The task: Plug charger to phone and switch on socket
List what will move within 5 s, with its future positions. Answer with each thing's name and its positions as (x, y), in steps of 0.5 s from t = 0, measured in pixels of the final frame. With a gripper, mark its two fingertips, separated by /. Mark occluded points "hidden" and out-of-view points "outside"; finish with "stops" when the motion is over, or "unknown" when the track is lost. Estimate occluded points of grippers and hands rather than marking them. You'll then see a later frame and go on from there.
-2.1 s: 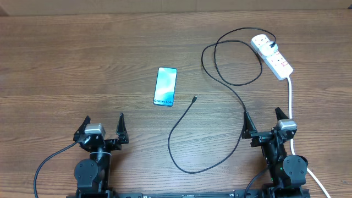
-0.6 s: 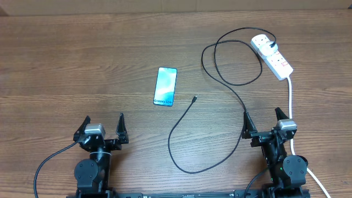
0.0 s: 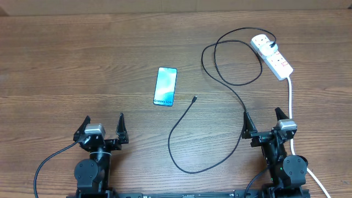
robot's left gripper: (90, 117)/(120, 116) (90, 117)/(120, 116) (93, 117)/(121, 116) (102, 106)/(127, 118) (93, 99)/(128, 110) (111, 87)/(140, 93) (127, 97)/(160, 104) (142, 90)/(173, 95) (151, 91)/(181, 95) (160, 76)/(188, 78) (157, 83)/(183, 81)

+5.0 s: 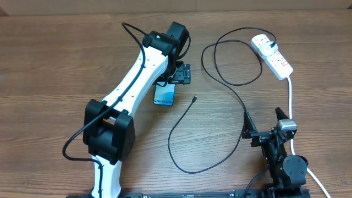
robot's left gripper: (157, 83)/(183, 81) (158, 83)/(184, 82) (158, 78)/(183, 78) (155, 78)/(179, 78) (154, 80)/(178, 80) (154, 87)/(178, 87) (154, 87)/(177, 87) (156, 88)/(176, 88) (157, 88)/(175, 88) (157, 87)/(175, 88) (157, 90)/(173, 90)

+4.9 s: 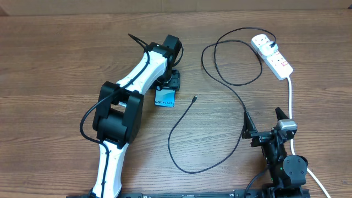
Galaxy phone with blue screen: (166, 87) (166, 93) (177, 91) (182, 75) (184, 66) (185, 64) (185, 64) (185, 64) hidden hidden hidden
robot's left gripper: (157, 88)/(174, 89) (158, 95)/(175, 94) (169, 95)/(184, 88) (180, 80)/(187, 64) (184, 72)/(186, 54) (184, 72)/(186, 53) (184, 72)/(186, 53) (184, 73)/(187, 55) (189, 76)/(192, 58) stops
robot's right gripper: (247, 112)/(276, 109) (247, 112)/(276, 109) (247, 112)/(276, 109) (247, 112)/(276, 109) (245, 112)/(273, 107) (228, 142)/(242, 116) (241, 119)/(261, 112) (186, 97)/(212, 94) (181, 74)/(202, 80) (186, 71)/(201, 75) (188, 71)/(199, 73)

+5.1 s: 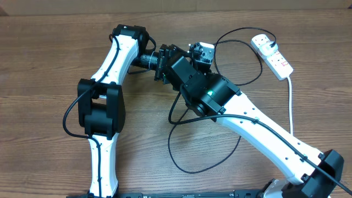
robot's left gripper: (189, 76)/(192, 58) (188, 77)/(192, 58) (188, 78)/(192, 59) (188, 78)/(192, 60) (187, 78)/(192, 59) (188, 77)/(193, 56) (187, 77)/(192, 53) (188, 72)/(191, 58) (188, 69)/(190, 61) (189, 65)/(189, 65) (182, 64)/(182, 64)
robot's right gripper: (187, 71)/(199, 74) (185, 72)/(195, 74) (187, 71)/(196, 73) (187, 72)/(194, 73) (192, 73)/(192, 73) (198, 72)/(198, 72) (194, 67)/(194, 68) (191, 70)/(191, 71) (190, 69)/(190, 72) (189, 65)/(190, 73) (188, 60)/(213, 77)

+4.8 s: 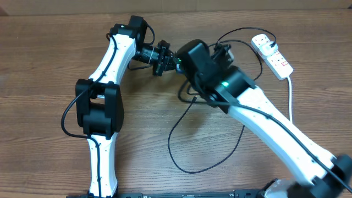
Galaxy phone with blue screen: (184, 64) (170, 59) (149, 56) (128, 52) (128, 52) (128, 52) (128, 52) (129, 52) (137, 38) (147, 29) (160, 34)
black charger cable plug: (194, 100) (194, 100) (194, 100) (194, 100) hidden hidden hidden hidden hidden (172, 80) (168, 82)
robot's left gripper: (186, 64)/(186, 64) (168, 61)/(168, 61) (129, 46)/(129, 46) (128, 53)/(128, 53) (128, 54)/(128, 54) (128, 54)/(128, 54) (128, 54)/(128, 54) (128, 54)/(128, 54) (137, 43)/(138, 43) (150, 34)/(150, 34) (160, 40)/(160, 40)
robot's right gripper: (184, 55)/(203, 78) (191, 70)/(218, 81) (193, 78)/(212, 89) (193, 99)/(202, 105) (189, 104)/(197, 108) (190, 101)/(198, 105) (191, 103)/(198, 106) (192, 103)/(193, 103) (186, 102)/(186, 102) (172, 90)/(172, 90) (169, 92)/(169, 92)

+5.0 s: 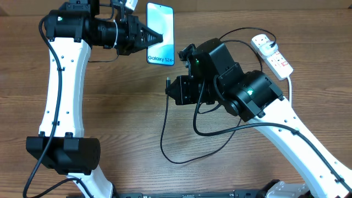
Galaxy phone with blue screen: (160, 34) (160, 38) (161, 39) (164, 39) (168, 41) stops
robot's left gripper: (160, 40)/(160, 40) (160, 44)/(160, 44) (162, 44)/(162, 44) (164, 44)/(164, 44) (168, 46)/(168, 46) stops

